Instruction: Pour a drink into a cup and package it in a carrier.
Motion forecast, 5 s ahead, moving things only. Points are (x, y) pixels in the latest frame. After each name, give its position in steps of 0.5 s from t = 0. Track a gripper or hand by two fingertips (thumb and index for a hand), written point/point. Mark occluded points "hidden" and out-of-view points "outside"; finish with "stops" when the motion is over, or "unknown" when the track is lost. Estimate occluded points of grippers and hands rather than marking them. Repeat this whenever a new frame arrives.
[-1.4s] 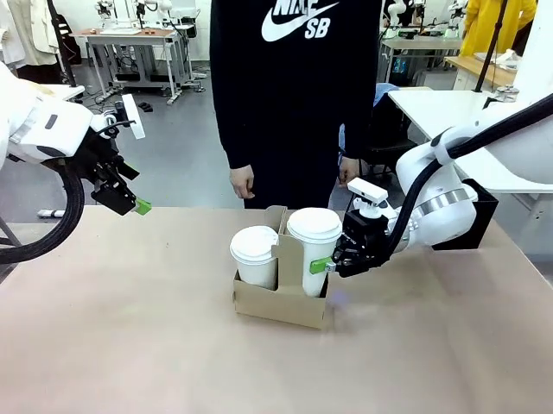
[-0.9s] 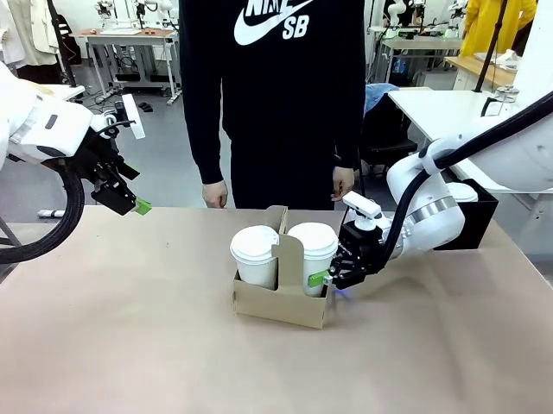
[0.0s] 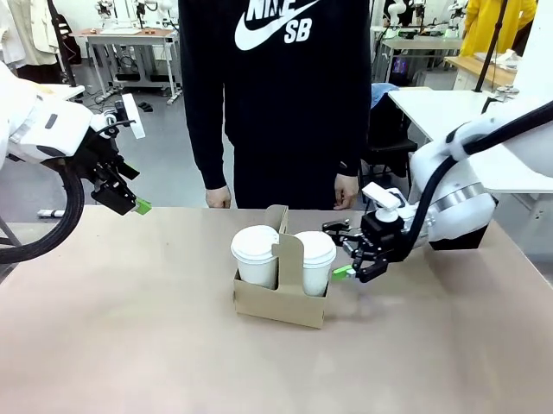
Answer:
white lidded paper cup: (314, 267) (314, 267) (314, 267) (314, 267) (314, 267) (314, 267) (333, 236) (365, 185) (398, 133) (435, 108) (465, 106)
white lidded paper cup: (256, 260) (256, 260) (256, 260) (256, 260) (256, 260) (256, 260) (285, 233) (334, 186) (382, 140) (446, 114) (497, 108)
brown cardboard cup carrier: (281, 279) (281, 279) (281, 279) (281, 279) (281, 279) (281, 279) (304, 250) (342, 202) (380, 154) (434, 126) (478, 119)
right gripper: (334, 274)/(312, 235) (380, 260)/(372, 233) (405, 267)/(410, 258) stops
hand on the left: (228, 206)/(222, 210) (263, 204)/(258, 209) (270, 204)/(264, 209) (265, 205)/(259, 209) (272, 207)/(262, 214) (288, 210)/(272, 222) (320, 187)/(304, 199) (363, 146)/(352, 155) (406, 104)/(399, 111) (456, 83)/(451, 89) (502, 79)/(498, 85)
hand on the right: (338, 204)/(335, 209) (356, 203)/(353, 209) (379, 205)/(377, 210) (371, 205)/(370, 210) (366, 203)/(365, 209) (363, 200)/(360, 206) (358, 189)/(355, 195) (352, 172)/(349, 178) (346, 155)/(343, 160) outside outside

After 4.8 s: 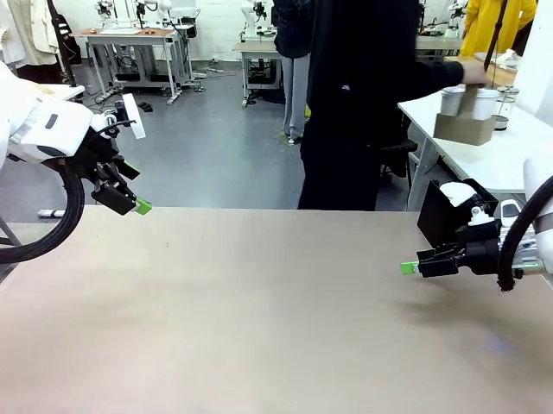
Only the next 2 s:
white lidded paper cup: (452, 105) (485, 107) (502, 110) (507, 111) (507, 111)
white lidded paper cup: (484, 109) (518, 107) hidden hidden hidden
brown cardboard cup carrier: (465, 120) (499, 117) (512, 117) stops
hand on the left: (486, 79)/(483, 85) (526, 79)/(521, 85) (542, 80)/(538, 85) (508, 100)/(504, 112) (389, 162)/(393, 168)

